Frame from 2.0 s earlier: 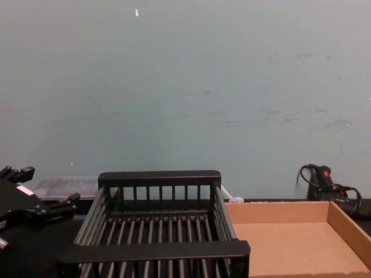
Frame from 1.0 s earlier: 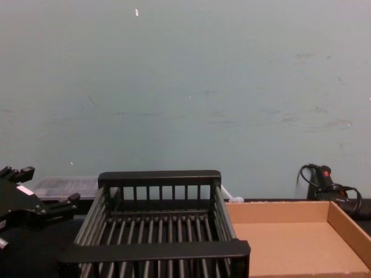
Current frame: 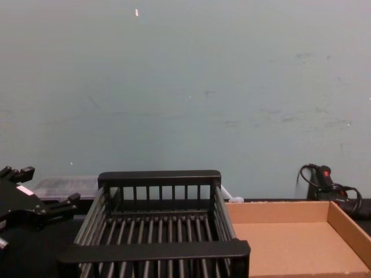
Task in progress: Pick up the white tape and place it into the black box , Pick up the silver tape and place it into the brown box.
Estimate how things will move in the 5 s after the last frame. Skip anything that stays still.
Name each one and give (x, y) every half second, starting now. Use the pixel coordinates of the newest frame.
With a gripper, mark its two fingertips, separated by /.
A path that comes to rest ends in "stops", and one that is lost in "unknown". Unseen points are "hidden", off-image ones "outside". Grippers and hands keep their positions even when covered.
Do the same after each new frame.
silver tape roll: hidden hidden hidden hidden hidden hidden (370, 261) (365, 247) (344, 238) (328, 226) (323, 221)
right gripper: outside outside outside outside outside outside outside outside (354, 222)/(362, 218) (336, 211)/(344, 207) (330, 207)/(338, 204)

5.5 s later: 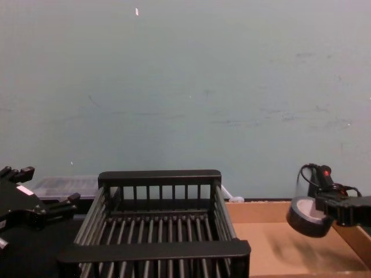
silver tape roll: (310, 217) (310, 217) (309, 251) stops
right gripper: (318, 203)/(325, 200) (317, 204)/(326, 200) (308, 205)/(333, 198) (302, 207)/(340, 197) (304, 206)/(342, 196) (308, 211)/(347, 201) (314, 219)/(352, 206) (320, 234)/(356, 219) (322, 251)/(356, 232) (319, 268)/(349, 243) (301, 277)/(328, 265)

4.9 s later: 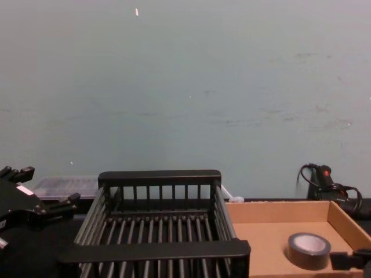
right gripper: (305, 277)/(333, 261) (285, 277)/(310, 277) outside outside outside outside outside outside outside outside outside

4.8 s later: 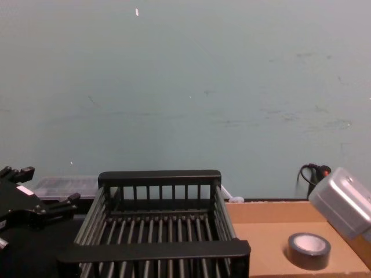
white tape roll: hidden hidden hidden (254, 277) (246, 260) (232, 231) (211, 206) (192, 194) (174, 190) (167, 189) (168, 215)
right gripper: outside outside outside (271, 272)/(277, 266) (263, 248)/(268, 242) (247, 210)/(253, 206) (227, 190)/(232, 187) (208, 180)/(213, 178) (189, 176)/(195, 174) (182, 175)/(187, 173) (177, 177)/(191, 171)

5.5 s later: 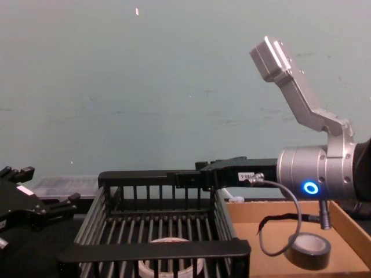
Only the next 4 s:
right gripper: (169, 178)/(198, 168) (170, 177)/(205, 166) (188, 174)/(225, 163) (222, 177)/(260, 167) (261, 181)/(303, 173) (284, 201)/(329, 190) (302, 225)/(350, 211) (309, 243)/(357, 227) (308, 246)/(355, 230)

